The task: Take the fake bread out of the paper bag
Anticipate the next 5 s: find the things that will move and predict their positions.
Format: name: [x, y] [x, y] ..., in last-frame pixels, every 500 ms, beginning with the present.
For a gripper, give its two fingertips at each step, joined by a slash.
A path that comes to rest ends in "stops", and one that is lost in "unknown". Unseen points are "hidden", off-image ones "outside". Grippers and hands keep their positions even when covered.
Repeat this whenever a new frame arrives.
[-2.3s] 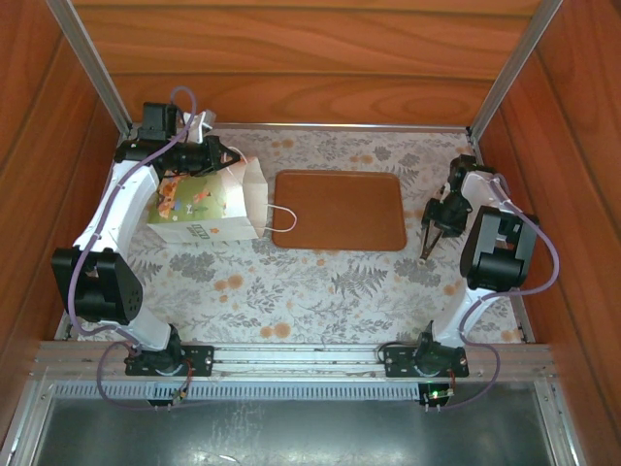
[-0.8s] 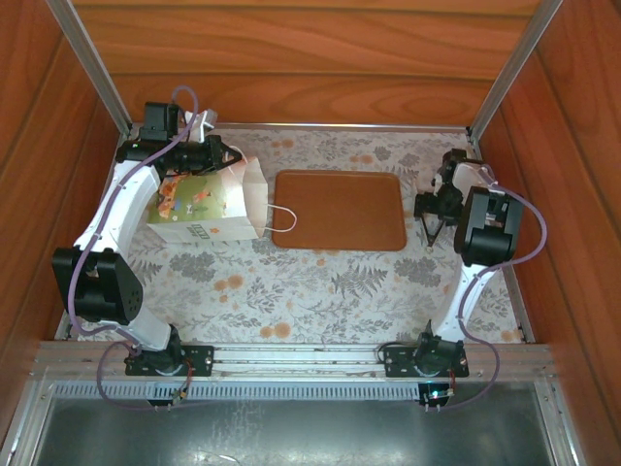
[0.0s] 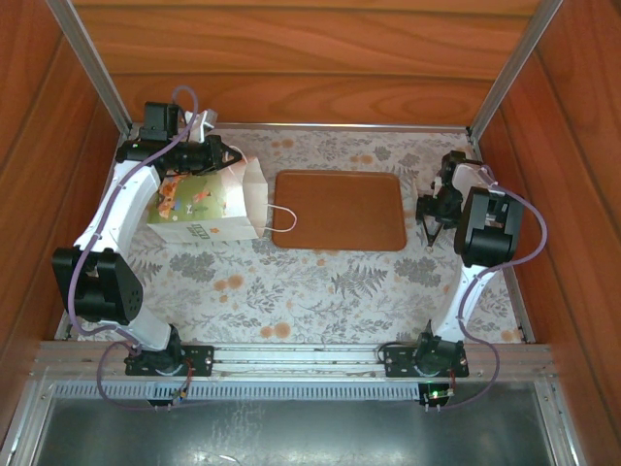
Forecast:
white-tipped tongs: [426, 210] [430, 201] [435, 192] [413, 186] [347, 210] [289, 228] [264, 229] [255, 222] [250, 216] [244, 210] [239, 209]
robot's left gripper: [241, 156]/[241, 156] [241, 156]/[241, 156] [242, 156]/[242, 156] [235, 154]/[235, 154] [224, 163]/[224, 163] stops
robot's right gripper: [418, 223]/[443, 228] [422, 223]/[439, 227] [427, 210]/[444, 214] [408, 192]/[421, 195] [352, 214]/[362, 212] [293, 256]/[302, 249] [267, 235]/[278, 228] [259, 235]/[270, 230] [250, 226]/[263, 224] [238, 215]/[250, 220] [233, 214]/[244, 221]

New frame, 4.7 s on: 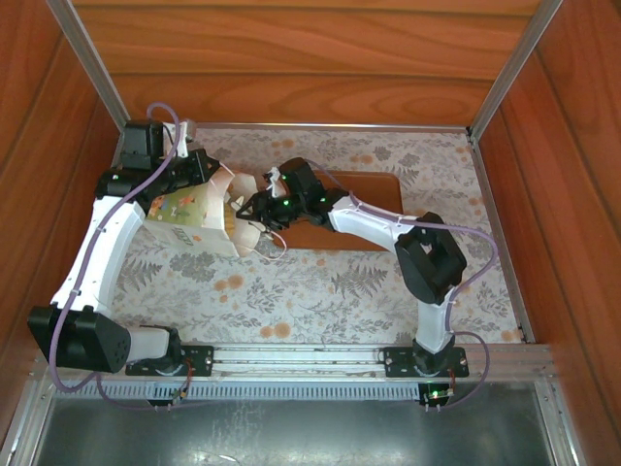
white-tipped tongs: [243, 210] [236, 209] [242, 211] [251, 213] [263, 214] [281, 222] [322, 222] [359, 221] [352, 220] [348, 219] [364, 213]
fake croissant: [221, 206] [219, 205] [224, 205] [228, 205] [234, 204] [249, 211] [297, 216] [342, 220] [341, 220] [340, 220] [355, 216]
robot's right gripper: [238, 215]/[249, 221] [231, 214]/[242, 221] [238, 217]/[246, 222] [249, 221]/[256, 223] [262, 222]/[268, 222] [281, 234]/[287, 232] [332, 233]/[340, 230] [358, 230]/[369, 226] [348, 229]/[367, 228] [340, 227]/[359, 229] [356, 223]/[369, 222]

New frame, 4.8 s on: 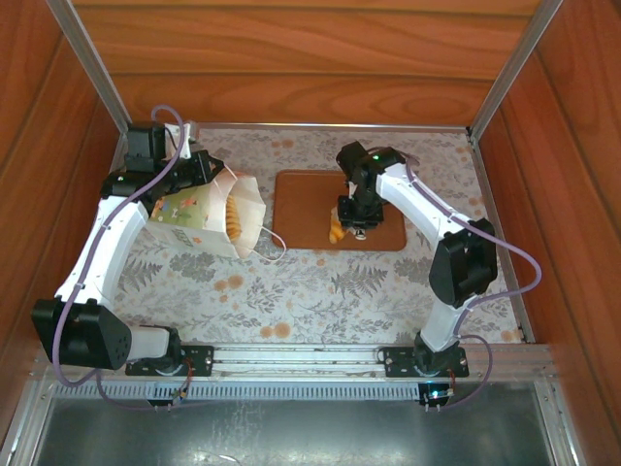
white-tipped tongs: [348, 218] [387, 204] [397, 199] [396, 201] [395, 204] [396, 204] [397, 204] [399, 203] [400, 204] [395, 195] [398, 187]
fake croissant: [341, 220] [376, 209] [385, 206] [386, 205] [386, 206] [386, 204] [385, 200] stops
robot's right gripper: [345, 228]/[359, 229] [385, 215]/[396, 211] [398, 209]/[409, 205] [395, 210]/[413, 204] [393, 210]/[413, 207] [393, 212]/[407, 211] [397, 213]/[411, 209] [399, 211]/[412, 207] [399, 211]/[414, 206] [396, 203]/[415, 198] [395, 195]/[412, 195]

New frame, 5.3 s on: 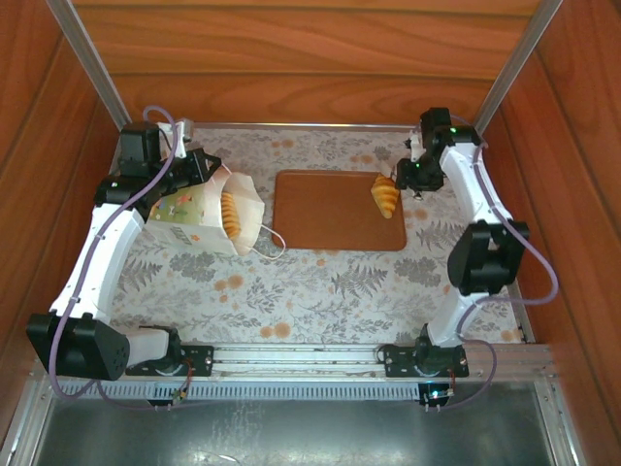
white-tipped tongs: [399, 180] [396, 185] [400, 192] [399, 190] [397, 188] [402, 180] [329, 211] [271, 229] [255, 232] stops
robot's right gripper: [397, 186]/[415, 188] [394, 191]/[412, 194] [397, 201]/[410, 202] [398, 197]/[411, 198] [396, 195]/[413, 197] [399, 186]/[416, 188] [331, 221]/[343, 222] [265, 243]/[278, 240] [252, 237]/[267, 234] stops

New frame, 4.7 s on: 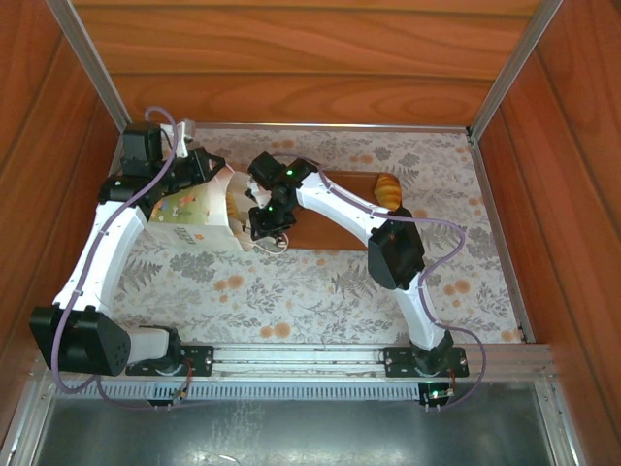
white-tipped tongs: [253, 230] [255, 230] [257, 230] [262, 229] [273, 228] [288, 229] [323, 237] [354, 235] [345, 226] [341, 222] [350, 216]
ridged fake bread roll: [232, 214] [235, 214] [238, 214] [241, 213] [248, 210] [259, 208] [298, 215] [338, 217] [338, 218] [339, 218] [345, 213]
robot's left gripper: [223, 160]/[223, 160] [223, 162]/[223, 162] [231, 171]/[231, 171] [229, 167]/[229, 167] [225, 165]/[225, 165] [221, 162]/[221, 162] [213, 160]/[213, 160] stops
robot's right gripper: [254, 239]/[265, 236] [258, 236]/[266, 234] [258, 238]/[266, 236] [264, 239]/[271, 237] [272, 238]/[280, 236] [284, 237]/[292, 235] [329, 242]/[337, 240] [351, 245]/[363, 245] [342, 230]/[361, 228] [339, 230]/[357, 228] [347, 229]/[359, 226]

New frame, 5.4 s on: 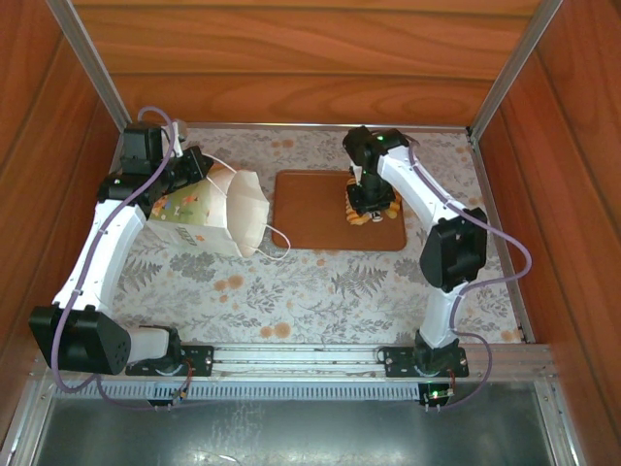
white-tipped tongs: [364, 204] [368, 197] [369, 197] [368, 197] [369, 198] [369, 197] [368, 195] [341, 202] [285, 221] [248, 226] [235, 214]
robot's right gripper: [361, 215]/[373, 212] [365, 208]/[378, 206] [365, 208]/[381, 205] [365, 208]/[380, 205] [367, 209]/[383, 205] [367, 208]/[381, 206] [365, 202]/[382, 200] [349, 201]/[362, 201] [282, 245]/[290, 241] [248, 236]/[260, 234] [230, 223]/[242, 227]

